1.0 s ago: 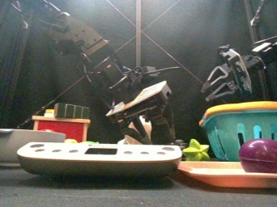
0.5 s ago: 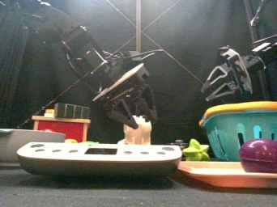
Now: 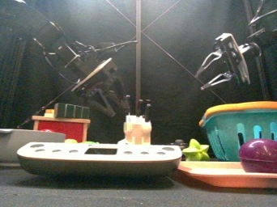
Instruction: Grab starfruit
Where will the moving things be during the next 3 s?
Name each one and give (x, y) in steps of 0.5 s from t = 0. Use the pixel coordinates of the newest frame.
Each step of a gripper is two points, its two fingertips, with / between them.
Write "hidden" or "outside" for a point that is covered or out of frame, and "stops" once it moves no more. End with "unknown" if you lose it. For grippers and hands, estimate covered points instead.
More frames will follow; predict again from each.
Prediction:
robot's left gripper: (113, 111)/(129, 107) (99, 97)/(111, 92) (89, 98)/(100, 92) (89, 99)/(100, 94) stops
robot's right gripper: (196, 72)/(204, 89) (204, 55)/(219, 74) (218, 64)/(242, 84) (210, 87)/(235, 101) (191, 118)/(218, 125) (182, 139)/(208, 141) (179, 148)/(206, 148)

